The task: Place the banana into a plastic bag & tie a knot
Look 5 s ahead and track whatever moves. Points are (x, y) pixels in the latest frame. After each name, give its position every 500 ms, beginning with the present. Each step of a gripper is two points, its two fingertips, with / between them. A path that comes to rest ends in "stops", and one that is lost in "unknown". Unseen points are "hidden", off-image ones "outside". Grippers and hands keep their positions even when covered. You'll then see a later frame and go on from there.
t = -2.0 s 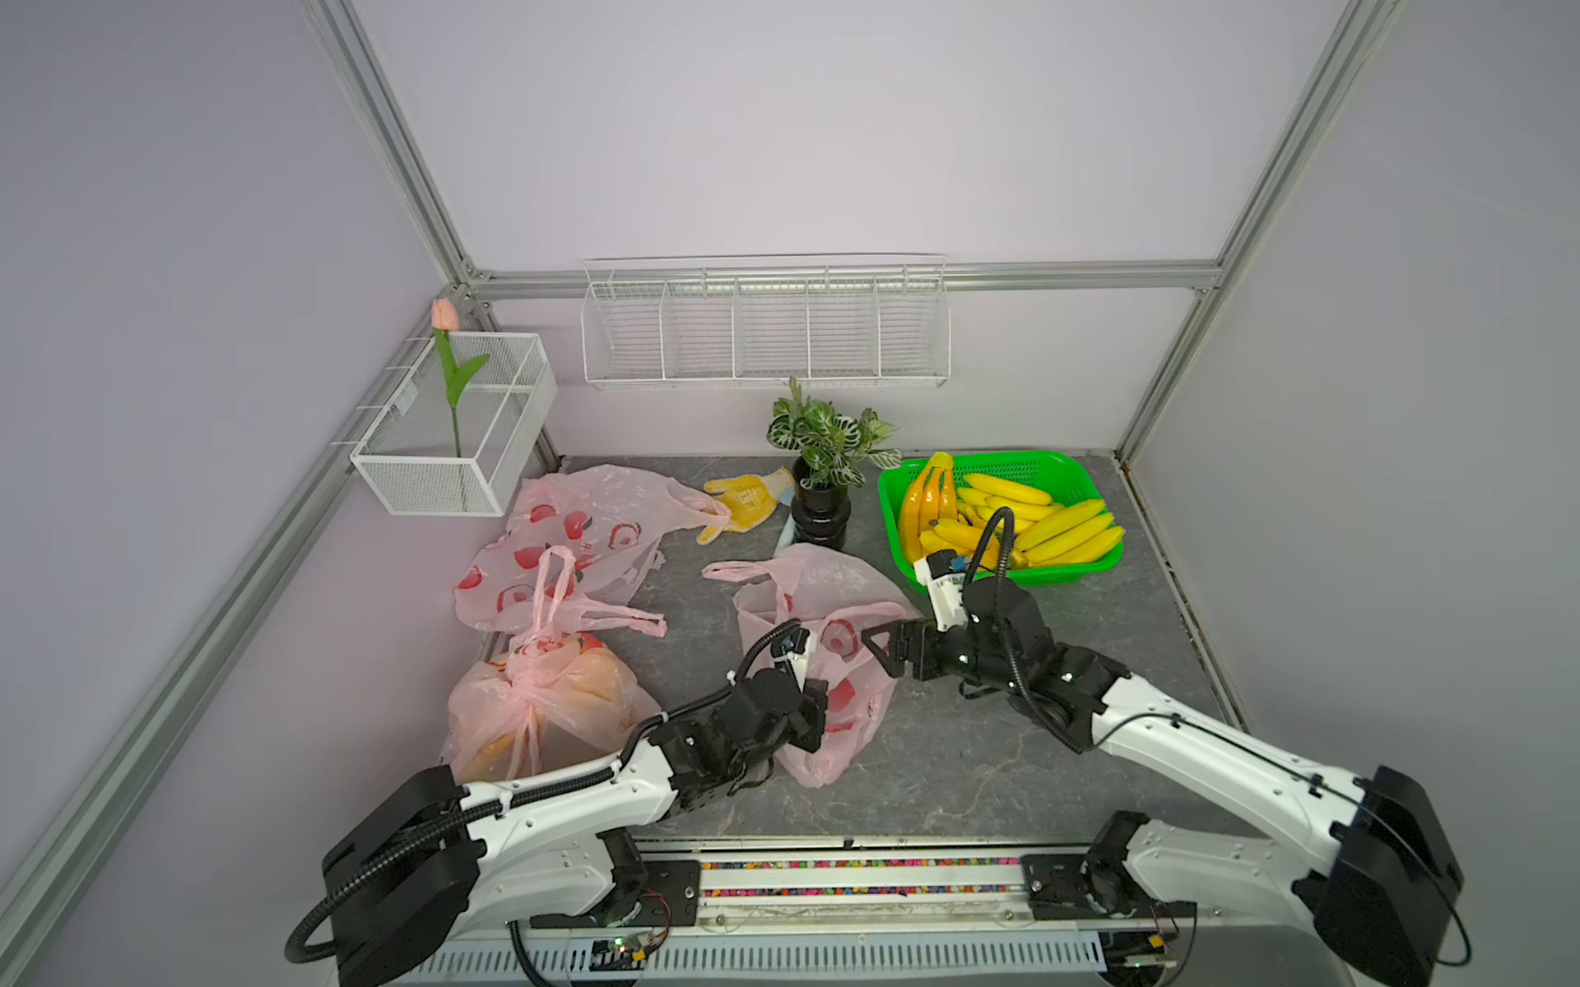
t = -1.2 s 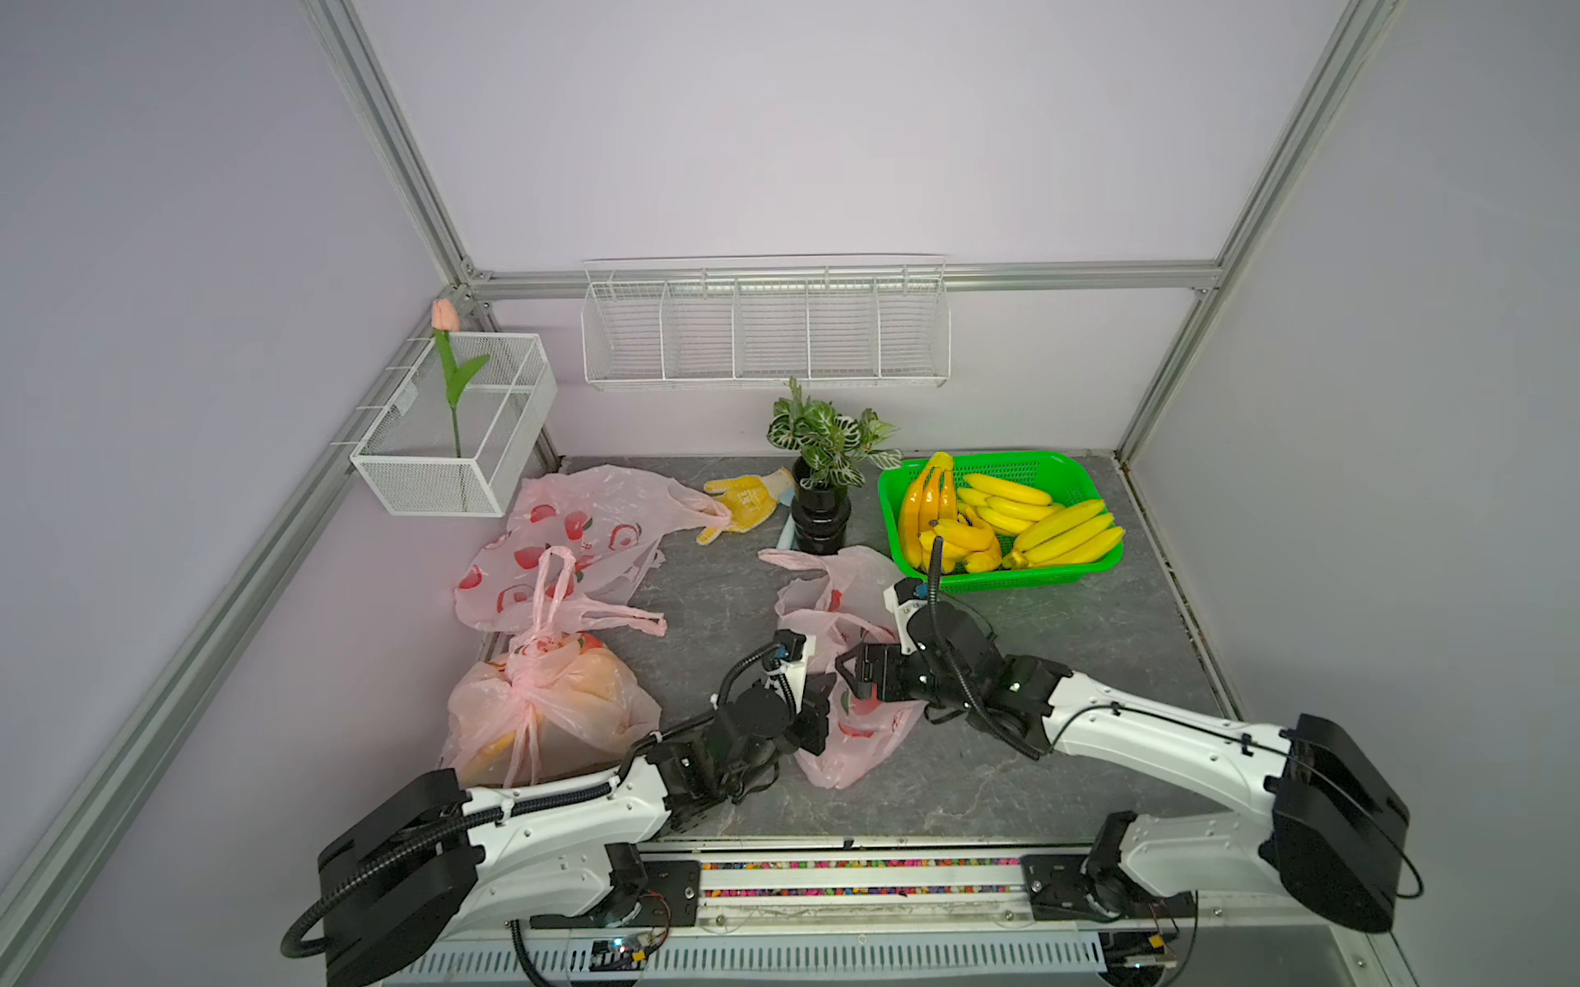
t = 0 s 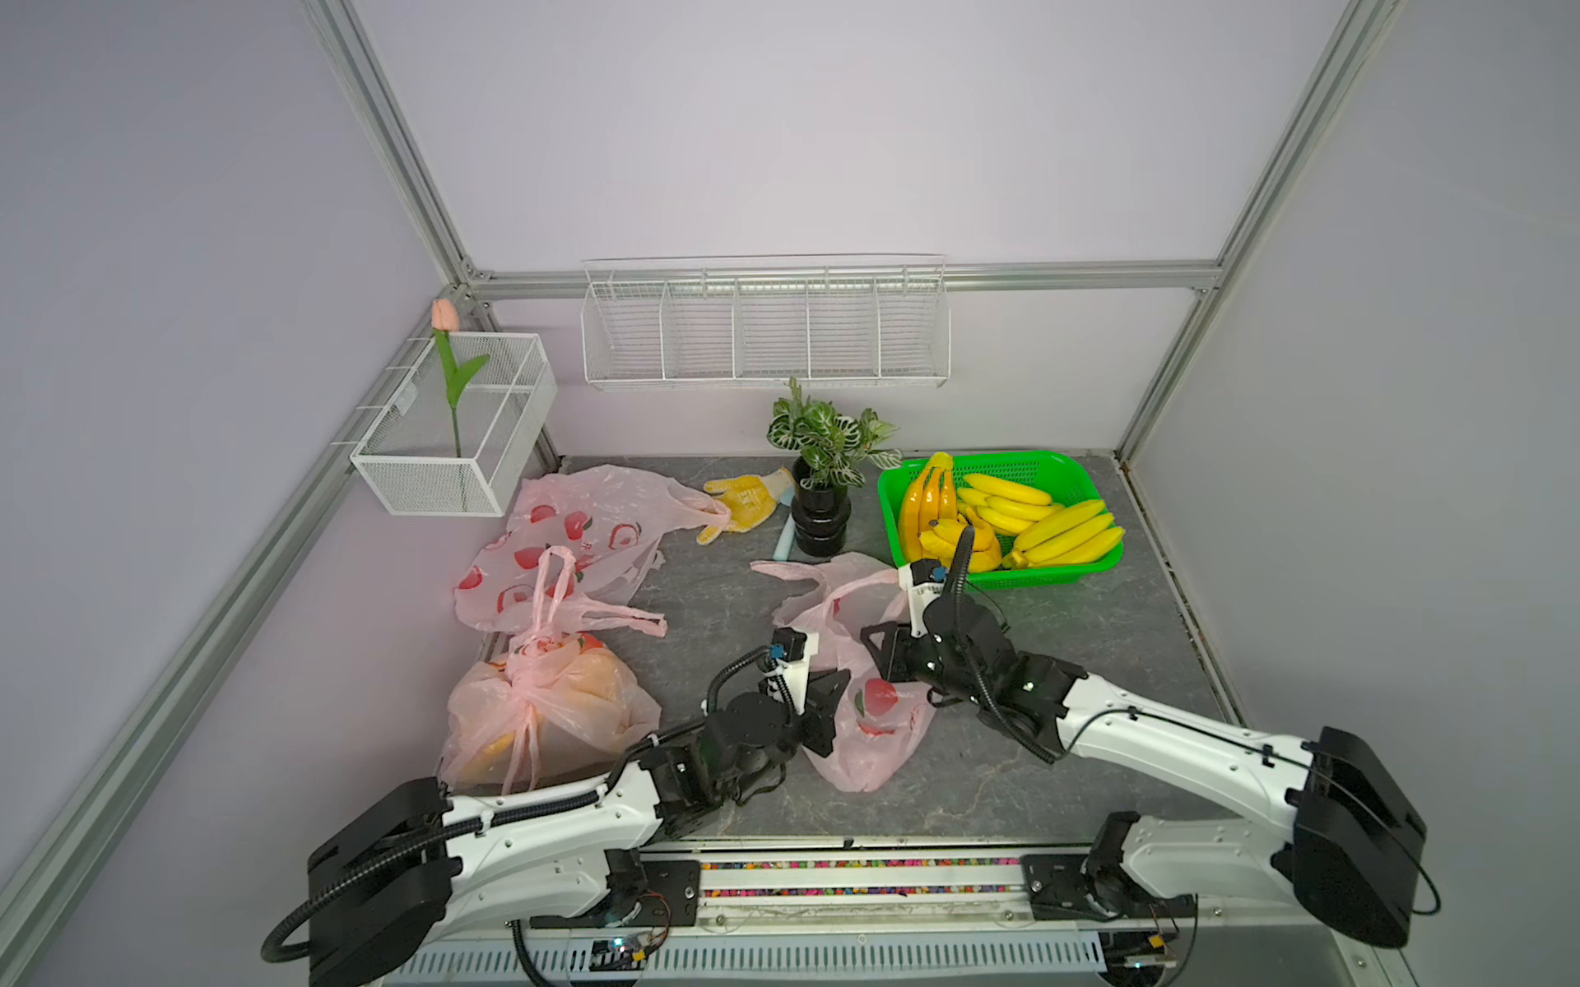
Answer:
pink plastic bag: (857, 666) (869, 699) (862, 700) (851, 693) (793, 648) (734, 625) (762, 682) (762, 685) (756, 688) (757, 688) (784, 668)
robot's left gripper: (842, 672)/(848, 675) (723, 647)/(769, 635) (767, 681)/(801, 659) (794, 683)/(798, 681) (709, 564)/(710, 564) (772, 558)/(772, 558) (844, 659)/(844, 659) (835, 685)/(835, 685) stops
robot's right gripper: (859, 628)/(867, 629) (889, 663)/(891, 663) (882, 665)/(884, 664) (881, 663)/(883, 661) (859, 657)/(884, 641) (881, 657)/(929, 633) (886, 675)/(932, 666) (835, 675)/(871, 675) (803, 674)/(834, 676) (809, 674)/(831, 671) (804, 665)/(807, 665)

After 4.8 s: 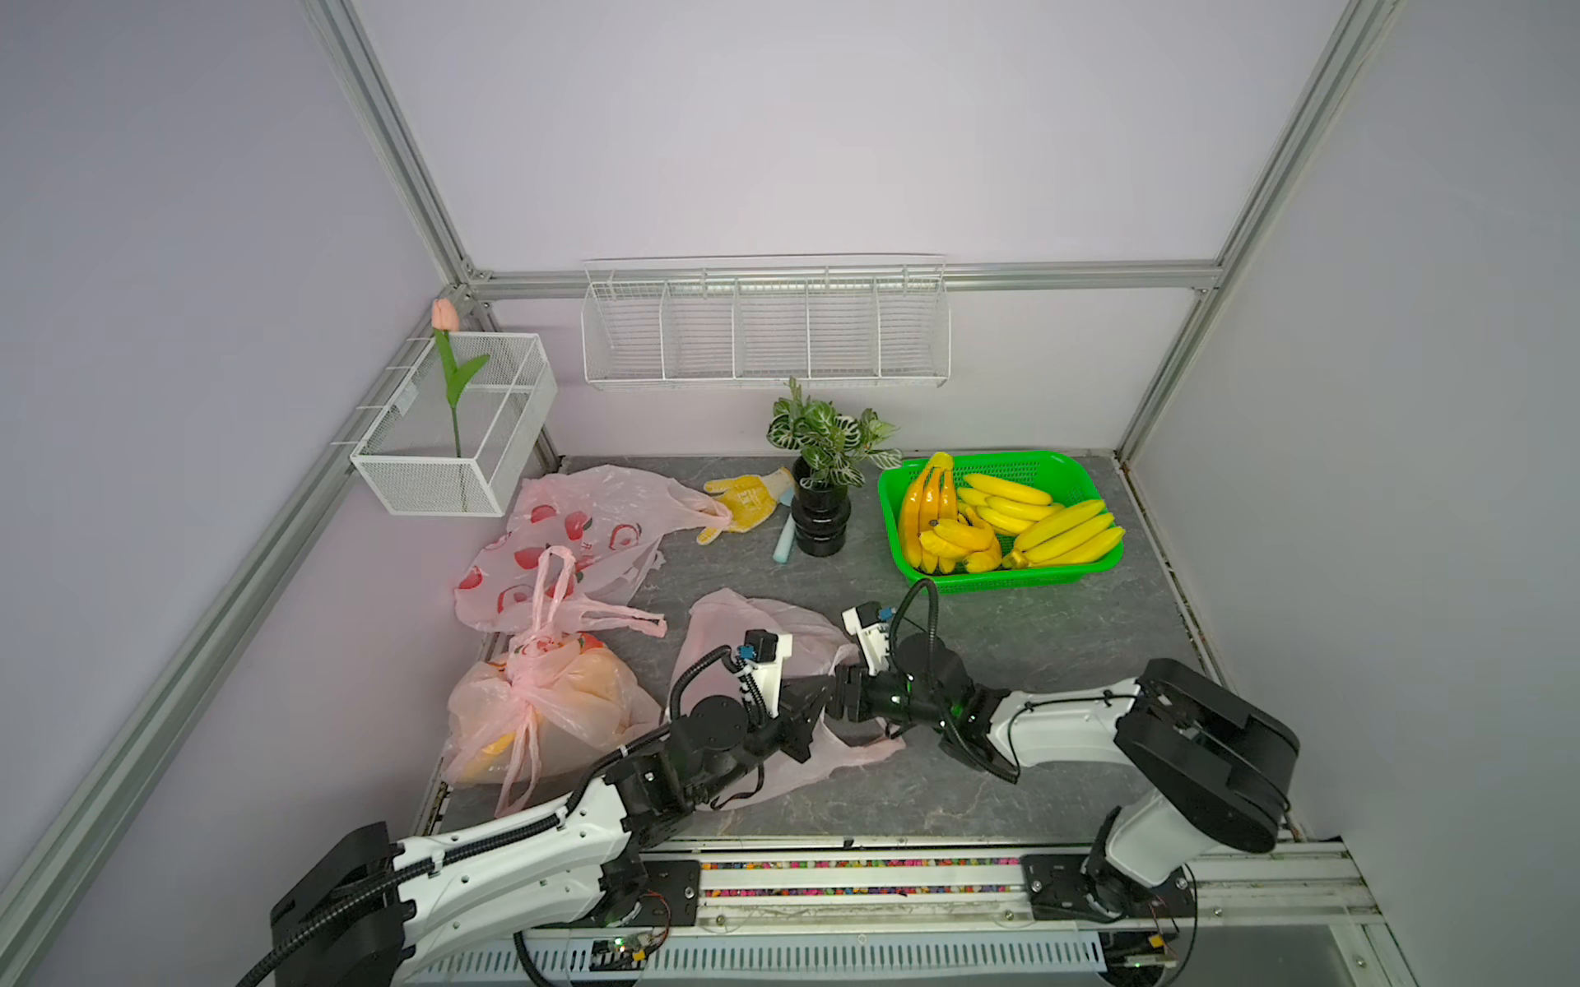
pink plastic bag: (763, 688) (816, 637) (839, 629) (840, 654) (843, 630) (818, 634) (802, 641) (798, 651) stops
robot's left gripper: (832, 680)/(832, 680) (798, 648)/(798, 648) (795, 617)/(799, 618) (790, 617)/(837, 639) (813, 615)/(819, 617) (743, 583)/(743, 583) (767, 592)/(767, 592) stops
robot's right gripper: (792, 678)/(808, 675) (870, 647)/(871, 647) (876, 651)/(877, 650) (868, 643)/(869, 643) (867, 643)/(869, 642) (884, 662)/(886, 662) (886, 633)/(930, 626) (982, 565)/(1033, 572) (952, 522)/(1002, 526) (912, 521)/(960, 507) (926, 523)/(952, 515)

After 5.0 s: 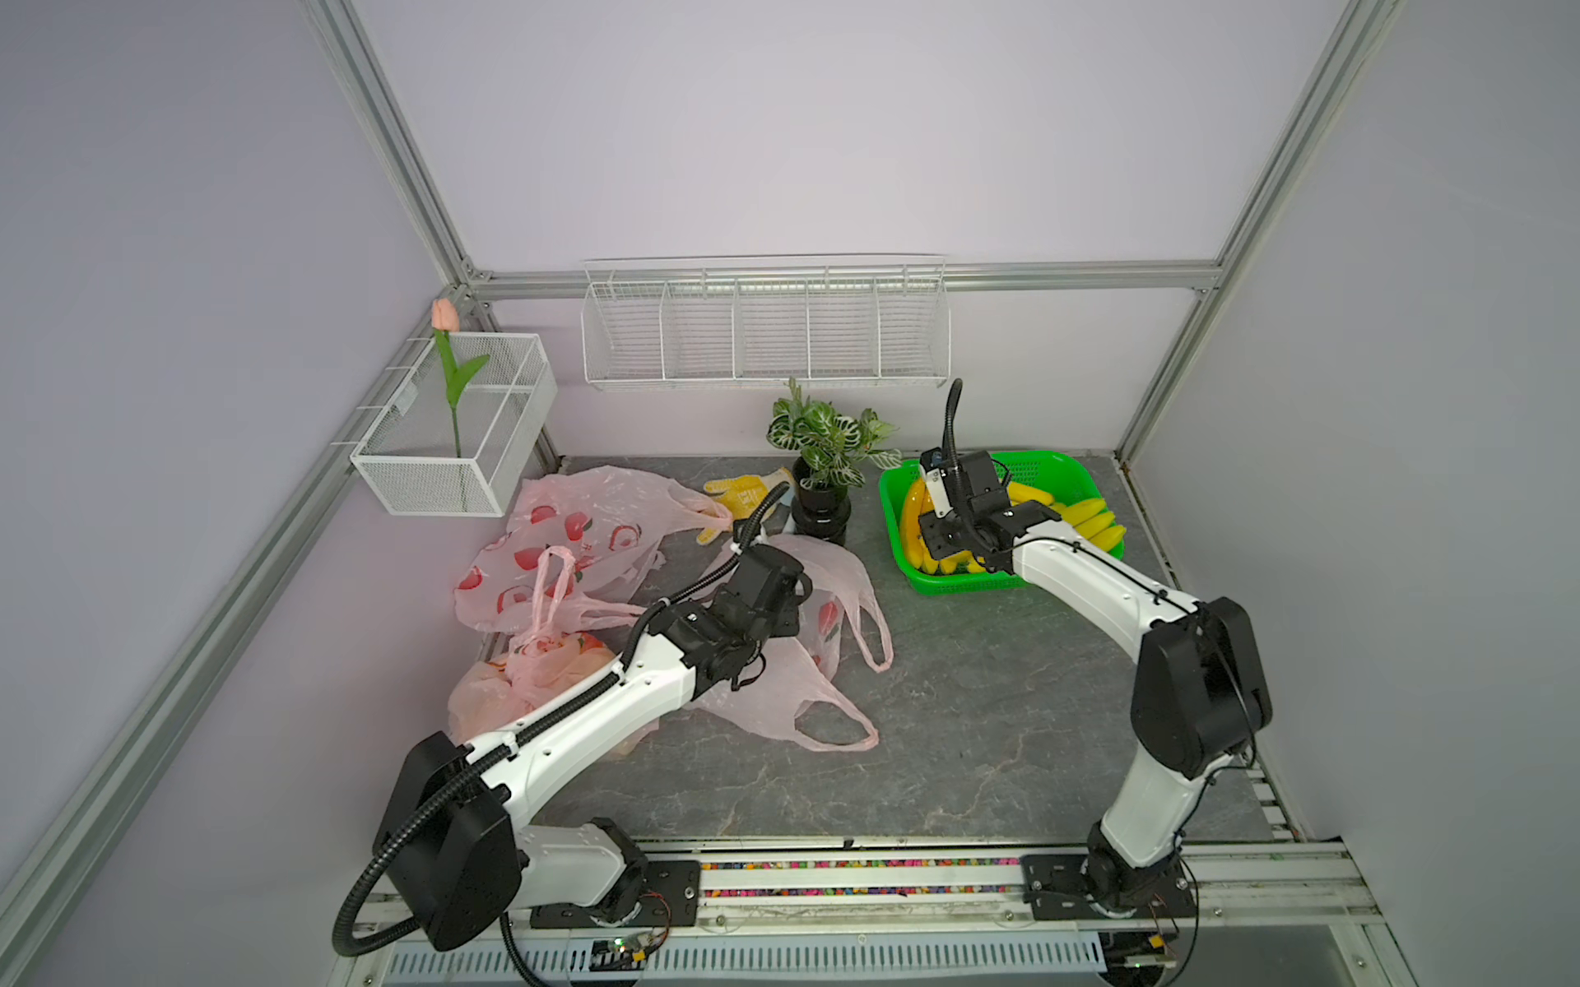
pink plastic bag: (793, 651) (793, 651) (793, 651) (793, 653) (795, 652) (797, 647) (804, 649) (826, 654) (850, 646) (840, 644) (828, 646)
small golden banana bunch: (958, 540) (958, 540) (970, 535) (957, 539) (943, 553) (900, 630) (881, 642) (864, 628) (844, 634) hidden (842, 646)
robot's left gripper: (770, 593)/(770, 593) (773, 595)/(773, 595) (775, 598)/(775, 598) (781, 600)/(781, 600) (783, 596)/(783, 596) (791, 589)/(791, 589) (806, 591)/(806, 591) (836, 592)/(836, 592) (854, 586)/(854, 586) (826, 585)/(826, 585) (815, 589)/(815, 589)
robot's right gripper: (927, 523)/(951, 515) (943, 503)/(958, 498) (971, 492)/(982, 490) (983, 498)/(992, 498) (996, 507)/(1004, 506) (958, 589)/(964, 586) (932, 601)/(937, 598) (918, 586)/(924, 584) (882, 601)/(888, 599) (852, 611)/(893, 597) (945, 572)/(996, 565)

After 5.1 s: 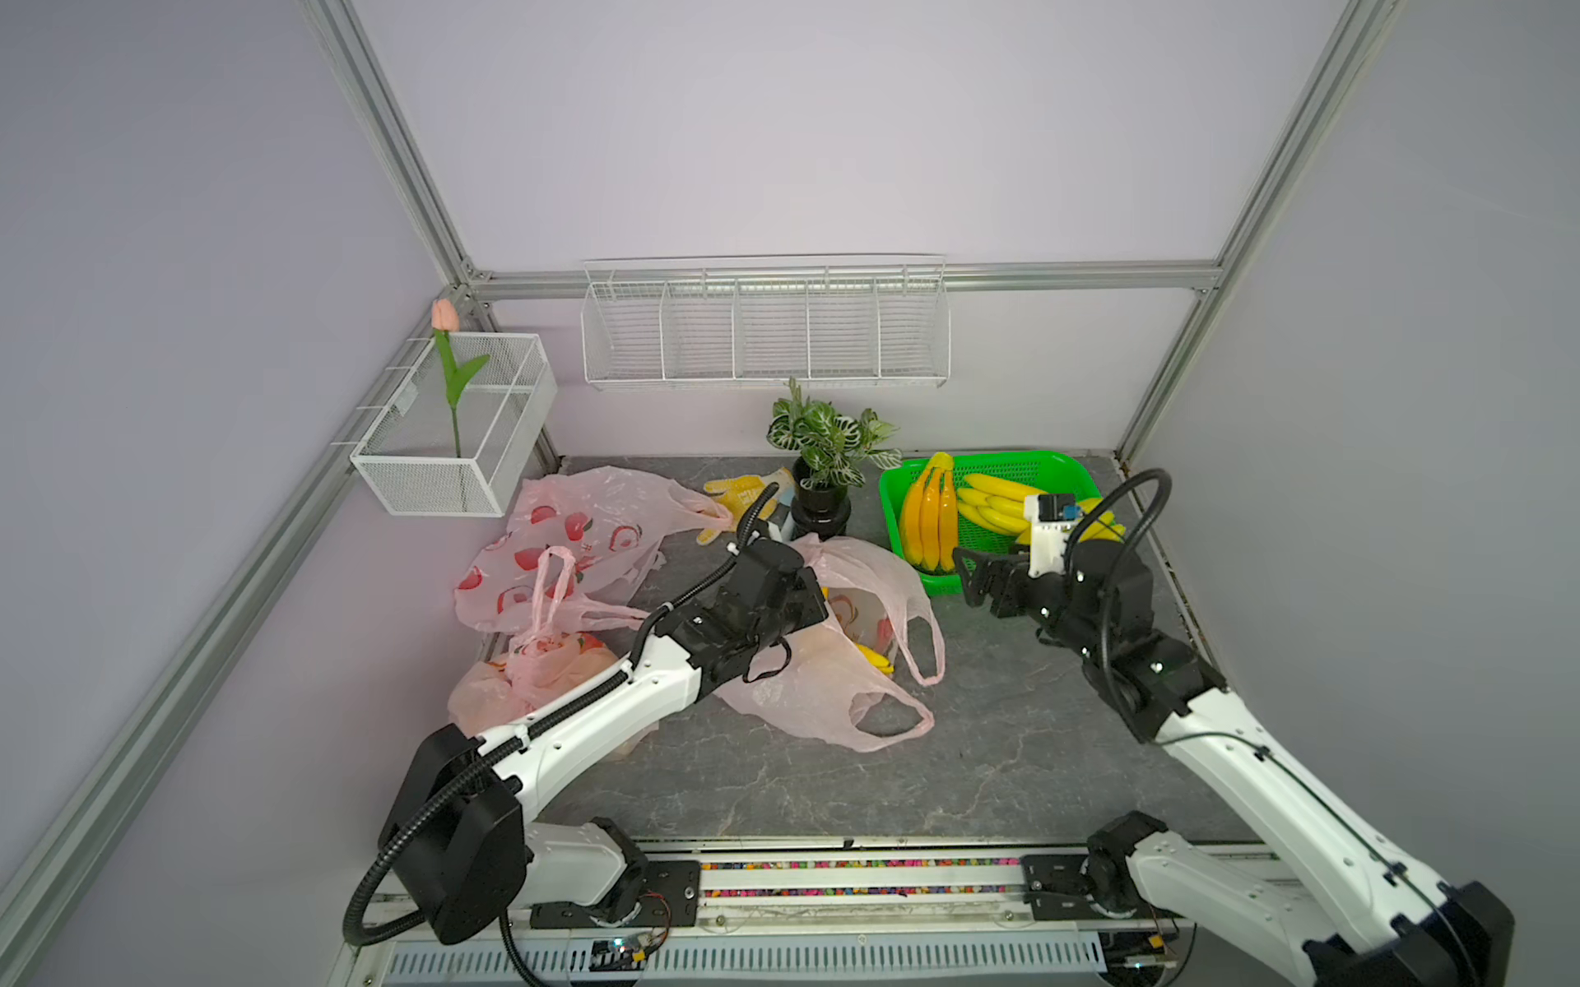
large yellow banana bunch: (1069, 535) (1069, 535) hidden hidden (1062, 511) (1037, 528) (926, 600) (872, 642) (850, 668) (827, 693) (825, 683)
robot's right gripper: (959, 547)/(1011, 544) (983, 531)/(1029, 539) (998, 552)/(1028, 554) (1012, 558)/(1029, 558) (1021, 531)/(1037, 532) (1006, 537)/(1021, 537) (917, 642)/(927, 633) (875, 708)/(883, 694) (851, 746)/(857, 730) stops

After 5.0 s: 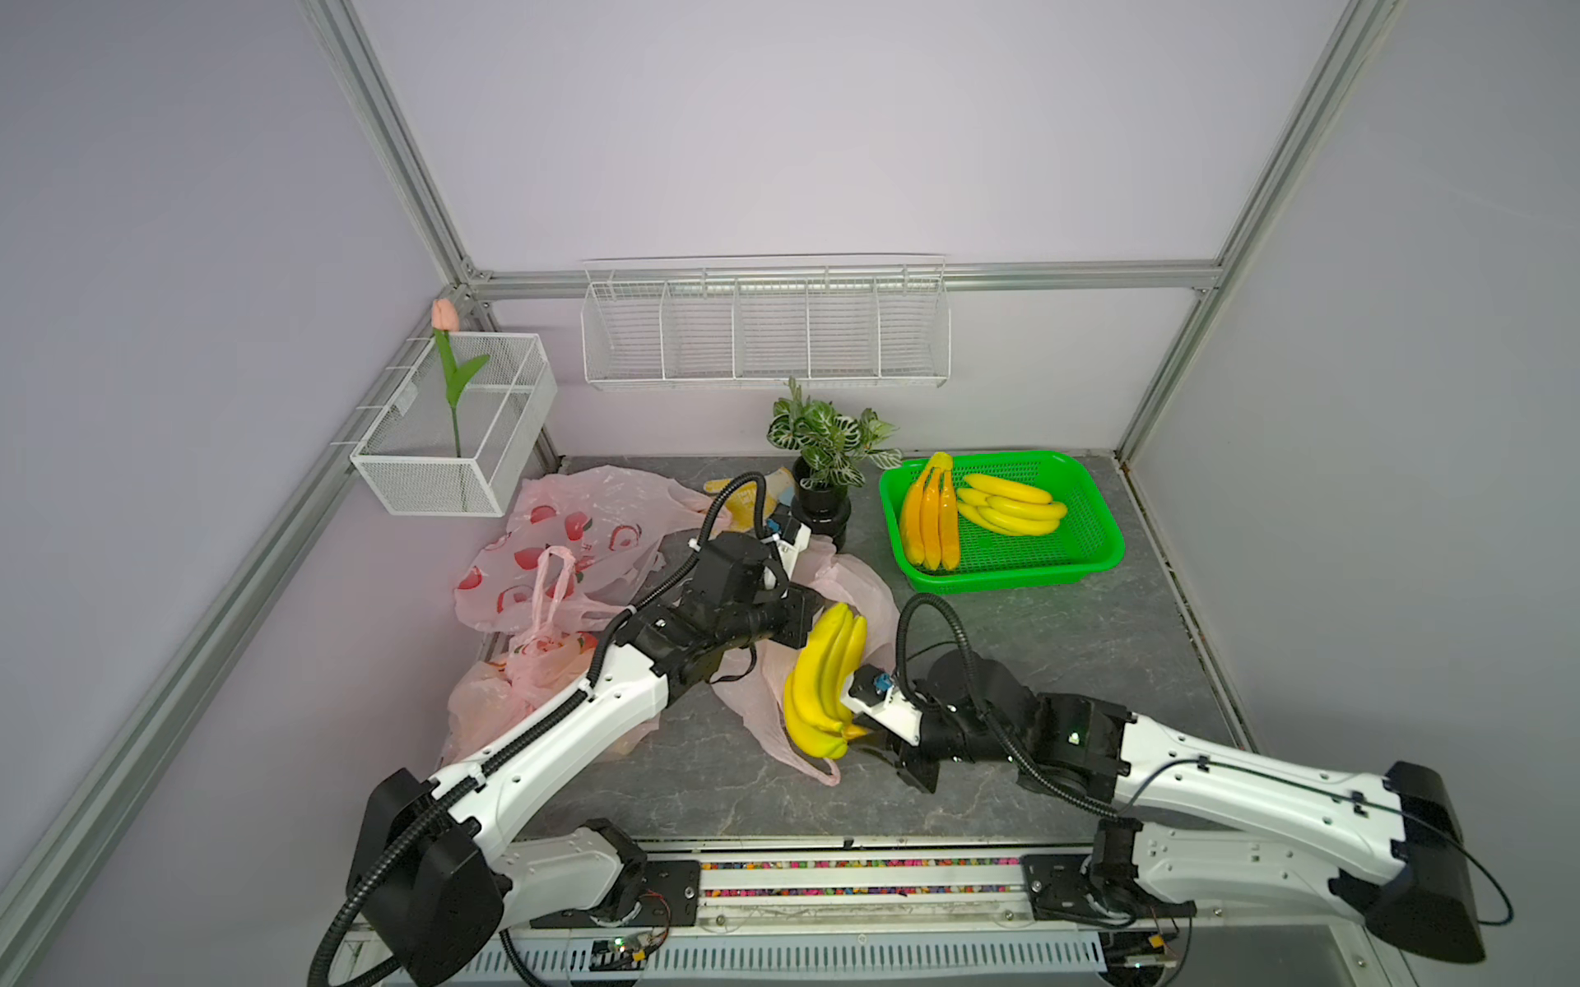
pink plastic bag: (807, 654) (805, 649) (807, 657) (817, 654) (813, 658) (812, 655) (812, 650) (807, 644) (822, 632) (904, 661) (900, 661)
large yellow banana bunch: (825, 683) (815, 698) (839, 670) (854, 646) (848, 646) (849, 642) (851, 635) (852, 629) (869, 642) (938, 691) (928, 680)
robot's left gripper: (822, 599)/(822, 599) (823, 600)/(823, 600) (831, 607)/(831, 607) (826, 608)/(826, 608) (811, 598)/(811, 598) (806, 579)/(806, 579) (805, 579)/(805, 579) (799, 577)/(799, 577) (816, 555)/(816, 555) (758, 543)/(802, 547) (832, 586)/(886, 643)
robot's right gripper: (843, 741)/(848, 724) (837, 755)/(841, 737) (855, 692)/(862, 678) (829, 634)/(840, 626) (826, 637)/(858, 615) (841, 706)/(881, 663) (854, 705)/(892, 666) (878, 673)/(883, 668) (901, 608)/(903, 607) (901, 516)/(903, 516) (883, 527)/(885, 526)

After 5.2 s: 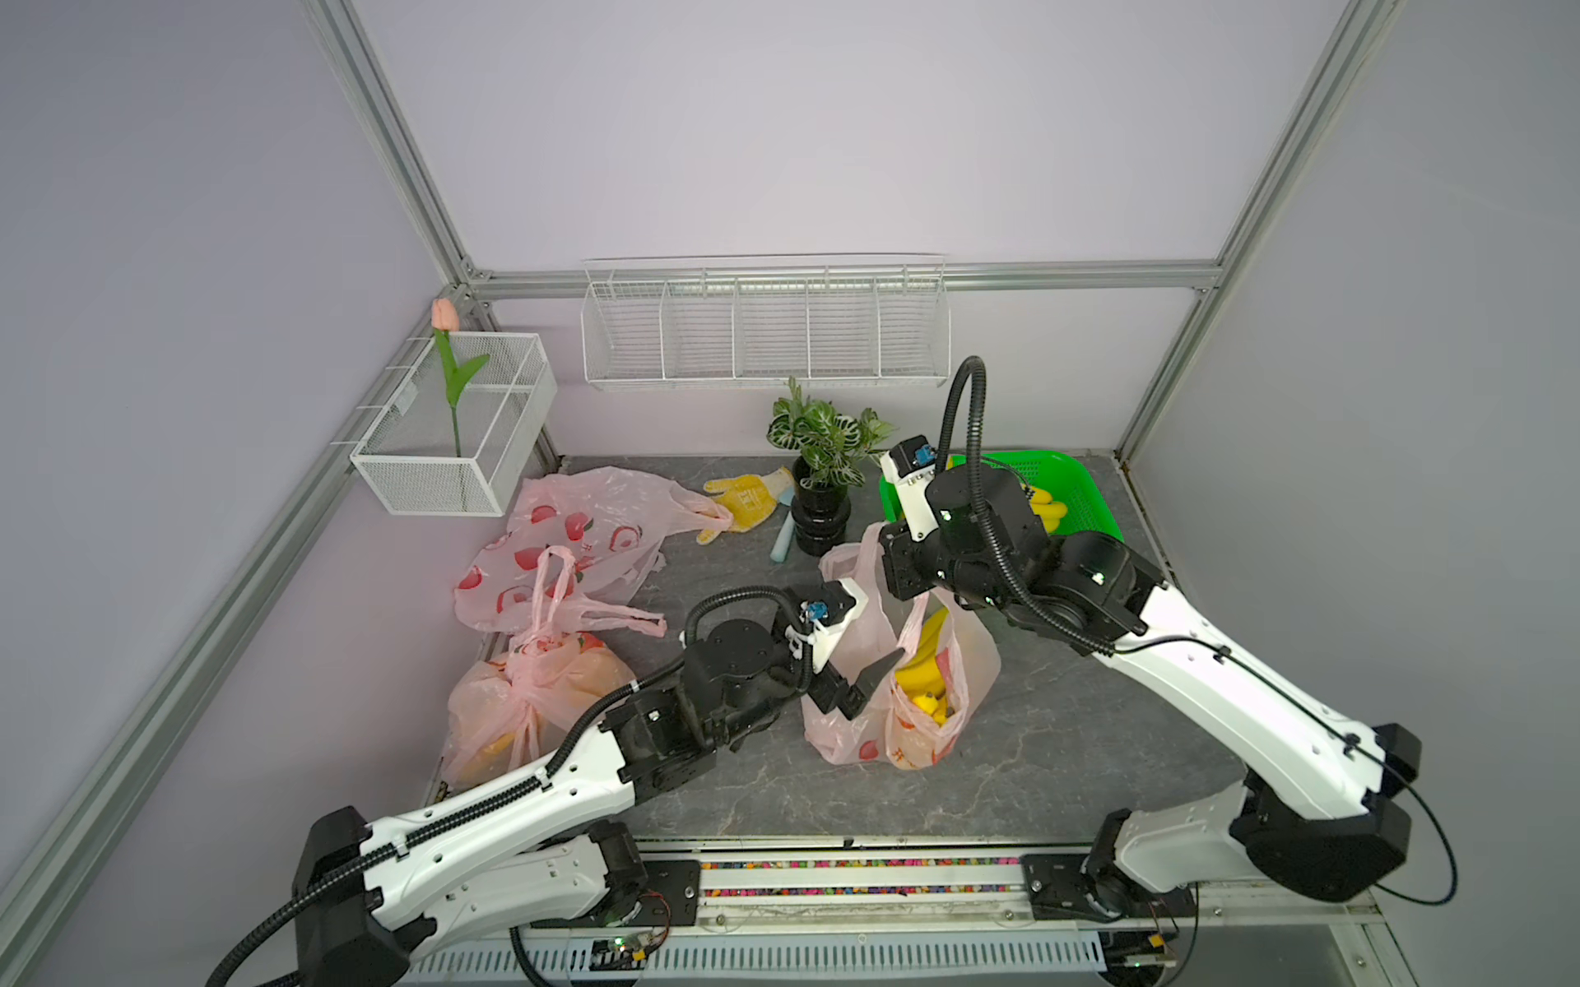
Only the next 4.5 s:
large yellow banana bunch: (923, 676) (911, 671) (888, 676) (886, 676) (894, 676) (908, 674) (905, 671) (897, 672) stops
robot's left gripper: (846, 590)/(898, 649) (835, 572)/(890, 619) (854, 571)/(878, 590) (854, 570)/(854, 570) (856, 572)/(856, 572) (839, 573)/(857, 585) (817, 557)/(877, 607) (825, 555)/(882, 600) (858, 563)/(879, 582) (874, 577)/(874, 577)
robot's right gripper: (881, 529)/(883, 528) (871, 535)/(873, 534) (859, 569)/(861, 568) (870, 583)/(890, 571) (891, 585)/(902, 577) (894, 543)/(896, 542) (867, 538)/(869, 537) (854, 548)/(856, 546) (862, 562)/(864, 560) (875, 559)/(882, 552)

